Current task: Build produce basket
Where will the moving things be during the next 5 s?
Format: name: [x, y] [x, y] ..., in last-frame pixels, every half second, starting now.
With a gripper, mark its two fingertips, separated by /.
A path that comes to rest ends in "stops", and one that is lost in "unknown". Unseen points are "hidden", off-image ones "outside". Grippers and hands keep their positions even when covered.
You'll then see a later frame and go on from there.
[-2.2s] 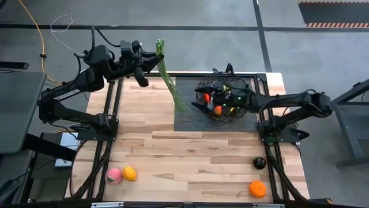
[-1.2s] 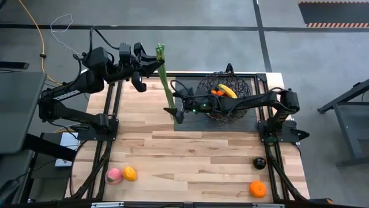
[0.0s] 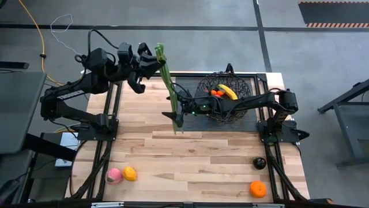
bunch of green long beans: [170, 88] [164, 84] [163, 82] [163, 82] [165, 82] [168, 82] [171, 81] [174, 80] [195, 85] [217, 89] [223, 93]
robot's left gripper: [165, 59]/[165, 61] [158, 53]/[157, 55] [156, 51]/[156, 53] [156, 50]/[156, 52] [158, 50]/[158, 52] [161, 51]/[161, 53] [161, 51]/[161, 53] [166, 50]/[166, 51] [198, 54]/[198, 55] [227, 64]/[227, 65] [224, 80]/[224, 80]
robot's right gripper: [162, 112]/[166, 98] [162, 113]/[166, 99] [161, 113]/[165, 100] [163, 111]/[165, 103] [163, 111]/[164, 106] [163, 110]/[164, 106] [163, 109]/[163, 108] [173, 108]/[173, 108] [200, 104]/[200, 104] [226, 98]/[226, 98] [230, 97]/[230, 97]

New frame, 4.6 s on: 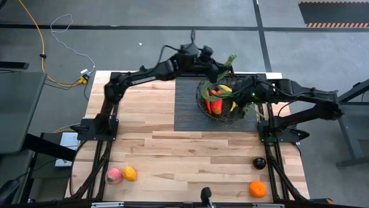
bunch of green long beans: [221, 90] [223, 94] [222, 95] [220, 93] [218, 97] [215, 100] stops
robot's left gripper: [228, 68]/[229, 69] [223, 79]/[223, 80] [220, 84]/[220, 84] [216, 84]/[217, 84] [215, 85]/[216, 85] [212, 85]/[212, 86] [211, 88]/[212, 89] [209, 85]/[211, 87] [208, 84]/[212, 87] stops
robot's right gripper: [229, 98]/[229, 98] [229, 97]/[229, 97] [226, 93]/[226, 93] [225, 93]/[225, 93] [223, 107]/[223, 107] [225, 109]/[225, 109] stops

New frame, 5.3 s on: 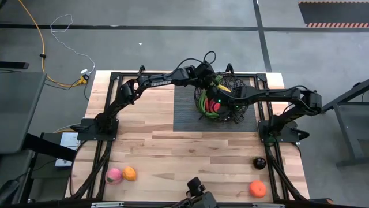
robot's left gripper: [211, 83]/[215, 89] [209, 82]/[213, 89] [208, 73]/[212, 80] [200, 60]/[205, 66] [203, 57]/[207, 63] [170, 79]/[171, 87] [162, 88]/[162, 95] stops

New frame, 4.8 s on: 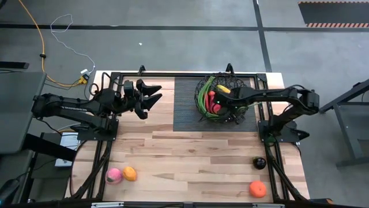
robot's left gripper: [161, 87]/[162, 94] [161, 87]/[162, 94] [161, 86]/[162, 93] [161, 86]/[162, 93] [160, 83]/[162, 90] [159, 82]/[160, 88] stops
robot's right gripper: [228, 115]/[224, 109] [233, 114]/[229, 108] [244, 111]/[246, 103] [254, 105]/[255, 105] [259, 108]/[259, 108] [260, 102]/[260, 102] [258, 98]/[258, 98] [250, 93]/[250, 93] [244, 88]/[244, 88] [257, 92]/[257, 92] [253, 88]/[253, 88]

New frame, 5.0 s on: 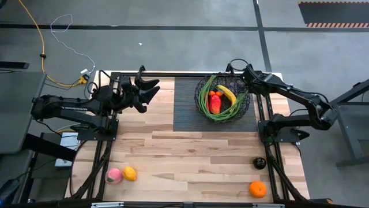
robot's left gripper: [159, 81]/[160, 87] [159, 80]/[160, 87] [159, 81]/[160, 87] [159, 81]/[160, 87] [163, 91]/[162, 99] [152, 99]/[152, 100] [147, 110]/[147, 110] [149, 116]/[149, 116] stops
robot's right gripper: [253, 88]/[253, 88] [243, 83]/[243, 83] [239, 83]/[239, 83] [239, 85]/[239, 85] [228, 80]/[228, 80] [226, 97]/[226, 97] [226, 103]/[226, 103] [226, 104]/[226, 104] [223, 104]/[223, 104] [249, 141]/[249, 141] [258, 162]/[264, 156]

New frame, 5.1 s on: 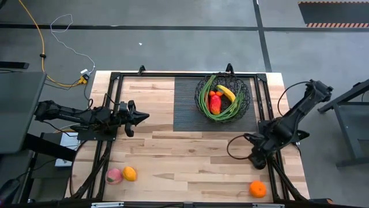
dark purple mangosteen: [259, 163] [259, 163] [259, 163] [259, 163] hidden [204, 132] [198, 107] [201, 103] [207, 96] [222, 90] [221, 95]
robot's left gripper: [149, 116]/[149, 116] [149, 116]/[149, 116] [149, 116]/[149, 116] [149, 116]/[149, 116] [149, 115]/[149, 115] [149, 115]/[149, 115] [146, 107]/[146, 107] [155, 108]/[155, 108] stops
robot's right gripper: [257, 163]/[265, 157] [256, 164]/[266, 157] [255, 168]/[264, 161] [254, 170]/[264, 162] [248, 169]/[254, 162] [200, 139]/[202, 131] [194, 112]/[195, 104] [198, 109]/[199, 99] [204, 98]/[208, 91] [224, 100]/[229, 93] [225, 107]/[225, 99]

